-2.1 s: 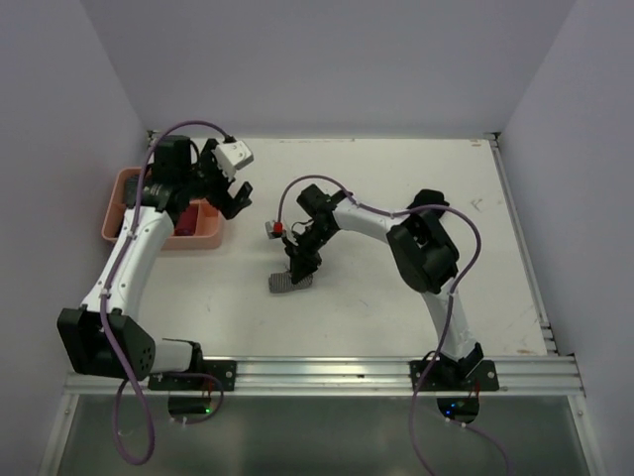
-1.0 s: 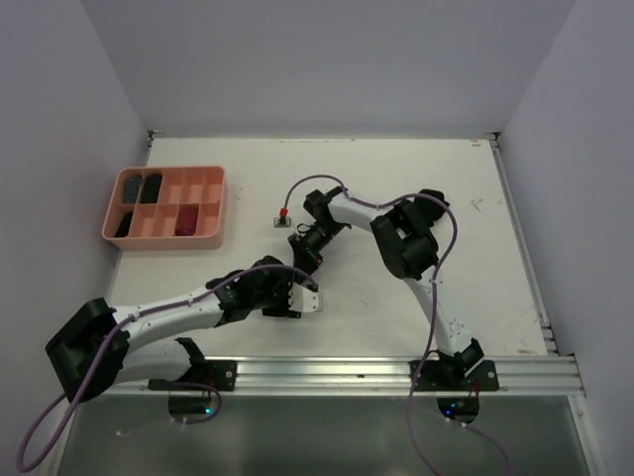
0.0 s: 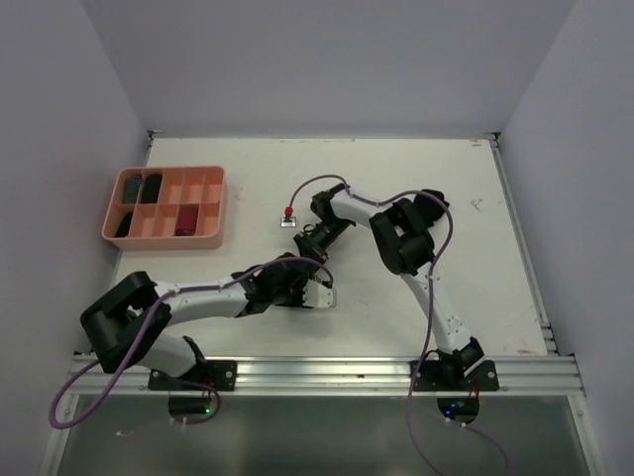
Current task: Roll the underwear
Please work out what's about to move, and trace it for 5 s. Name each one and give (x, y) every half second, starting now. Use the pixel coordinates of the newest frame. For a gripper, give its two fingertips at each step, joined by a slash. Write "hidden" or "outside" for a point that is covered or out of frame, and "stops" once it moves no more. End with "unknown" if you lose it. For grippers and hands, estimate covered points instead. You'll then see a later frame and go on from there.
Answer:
grey striped rolled underwear: hidden hidden (274, 224) (202, 175) (142, 156) hidden hidden (173, 179) (174, 178) hidden hidden
robot's left gripper: (297, 279)/(296, 293) (314, 282)/(313, 295) (295, 274)/(298, 284) (186, 173)/(197, 178) (118, 169)/(131, 171) (142, 171)/(155, 173) (162, 193)/(174, 194) (163, 188)/(174, 188) (164, 185)/(175, 185) (167, 181)/(178, 183) (169, 180)/(180, 183)
robot's right gripper: (300, 284)/(301, 284) (321, 244)/(327, 238) (358, 219)/(369, 211) (359, 227)/(369, 219) (358, 230)/(368, 222) (358, 230)/(367, 221) (360, 232)/(369, 225) (361, 234)/(370, 227) (361, 237)/(369, 232) (361, 240)/(369, 236) (361, 242)/(369, 238)

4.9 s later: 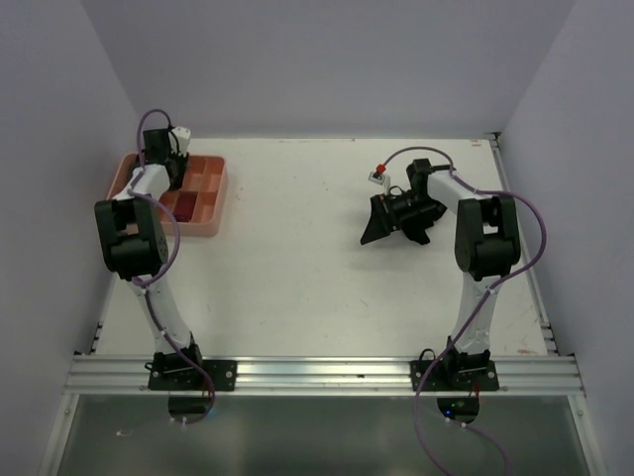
pink divided organizer tray: (166, 194) (177, 196) (182, 203) stops
robot's left gripper: (168, 180)/(179, 183) (178, 180)/(189, 184) (181, 187)/(192, 189) (177, 182)/(188, 185) (187, 185)/(198, 188) (191, 193)/(200, 194) (189, 193)/(198, 194) (188, 193)/(198, 194) (183, 187)/(200, 189) (178, 158)/(193, 161) (267, 218)/(272, 222)
robot's right gripper: (361, 242)/(369, 238) (361, 243)/(368, 239) (361, 242)/(367, 238) (360, 243)/(367, 240) (360, 243)/(367, 240) (360, 246)/(367, 244) (361, 247)/(367, 245) (361, 247)/(367, 245) (361, 246)/(367, 245) (361, 242)/(368, 240) (383, 227)/(401, 218)

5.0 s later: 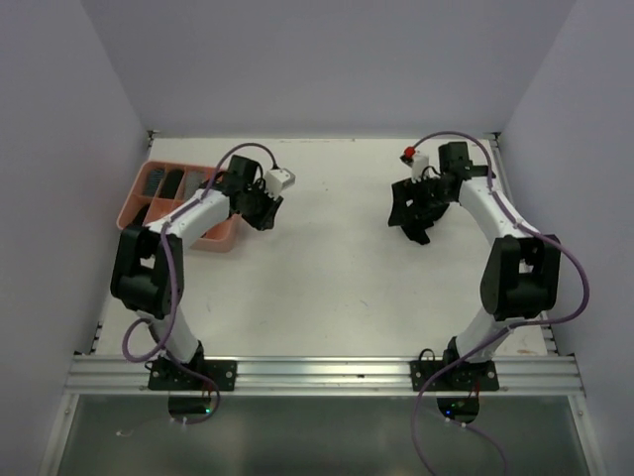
grey striped rolled underwear: (193, 185) (184, 182) (170, 178) stops
pink divided organizer tray: (182, 205) (174, 202) (160, 197) stops
black underwear: (422, 215) (413, 218) (380, 244) (349, 282) (349, 284) (351, 253) (342, 248) (333, 265) stops
robot's left gripper: (268, 222)/(272, 226) (249, 209)/(257, 213) (258, 175)/(270, 182) (291, 222)/(298, 230) (313, 275)/(315, 282) (323, 269)/(323, 269) (316, 241)/(316, 246) (294, 260)/(297, 272) (286, 245)/(293, 252) (292, 247)/(298, 253) (288, 242)/(296, 248)
robot's right gripper: (389, 224)/(408, 216) (403, 227)/(426, 224) (378, 245)/(378, 242) (384, 251)/(388, 236) (372, 277)/(375, 271) (371, 253)/(372, 253) (378, 258)/(380, 245) (384, 261)/(388, 252) (350, 222)/(362, 212) (343, 225)/(352, 218) (340, 230)/(347, 226)

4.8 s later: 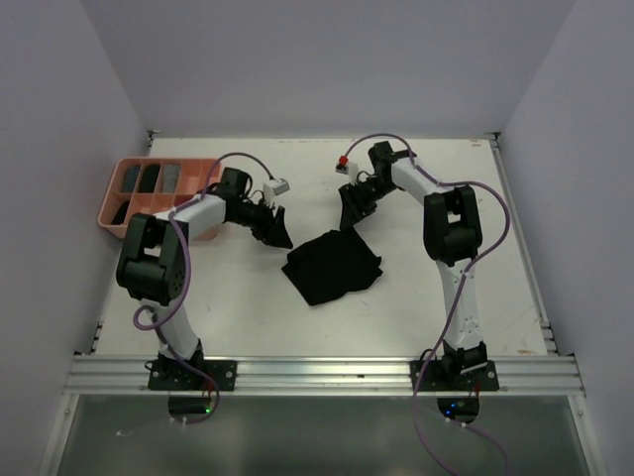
black underwear: (333, 265) (333, 265) (332, 262) (325, 241) (328, 246) (334, 263) (325, 234) stops
robot's left gripper: (286, 239)/(293, 246) (293, 249)/(298, 254) (296, 249)/(296, 249) (288, 190)/(288, 190) (278, 227)/(278, 227) (302, 206)/(302, 207) (268, 169)/(282, 180) (285, 186)/(297, 190) (288, 193)/(301, 193) (295, 197)/(305, 196) (301, 202)/(302, 202)
robot's right gripper: (340, 229)/(348, 225) (343, 232)/(345, 231) (344, 229)/(344, 229) (361, 192)/(361, 191) (384, 217)/(384, 216) (348, 193)/(351, 191) (368, 182)/(378, 178) (350, 255)/(351, 255) (350, 264)/(351, 264) stops

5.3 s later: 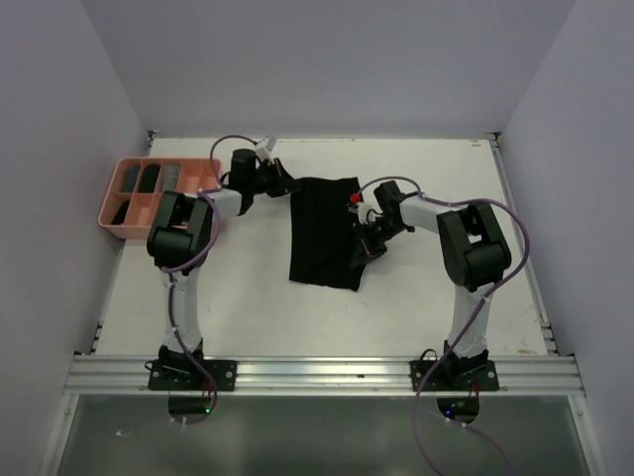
black underwear: (326, 233) (327, 231) (331, 234) (329, 233) (326, 232) (325, 234) (327, 240) (328, 242) (328, 242) (328, 244) (331, 270)
robot's left gripper: (301, 186)/(301, 186) (293, 181)/(299, 179) (284, 171)/(295, 175) (305, 252)/(306, 269) (301, 264)/(301, 278) (287, 282)/(283, 300) (302, 248)/(304, 266) (301, 249)/(303, 266) (291, 272)/(286, 290) (291, 280)/(288, 286) (292, 298)/(292, 298)
robot's right gripper: (352, 268)/(352, 268) (351, 269)/(356, 268) (355, 256)/(358, 255) (341, 205)/(342, 204) (334, 193)/(335, 193) (352, 193)/(357, 194) (354, 204)/(354, 204) (345, 251)/(345, 251) (343, 243)/(345, 243) (330, 251)/(331, 251) (328, 284)/(329, 284)

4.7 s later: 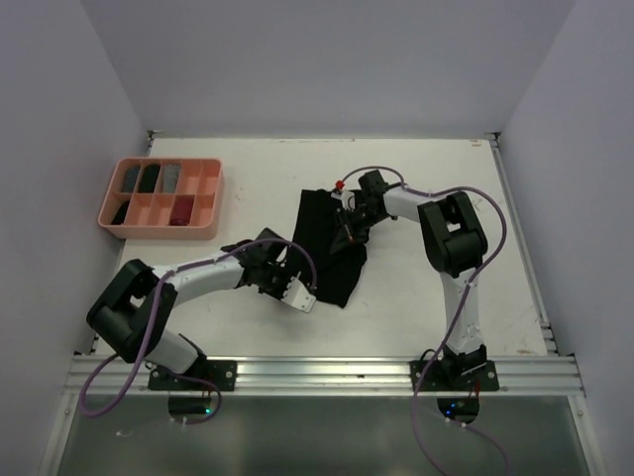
black underwear: (328, 247) (333, 282) (327, 288) (329, 289) (327, 281) (339, 287) (342, 287) stops
robot's left gripper: (290, 288)/(289, 289) (289, 308)/(289, 308) (283, 322)/(283, 322) (307, 280)/(307, 280) (300, 261)/(300, 261) (310, 261)/(310, 261) (314, 263)/(314, 263) (315, 263)/(315, 263) stops
robot's right gripper: (331, 254)/(331, 254) (324, 276)/(325, 276) (310, 242)/(311, 242) (306, 260)/(307, 260) (307, 267)/(308, 267) (323, 267)/(330, 264) (354, 248)/(360, 241) (321, 300)/(322, 284) (338, 311)/(338, 291) (322, 315)/(321, 295) (320, 311)/(319, 308)

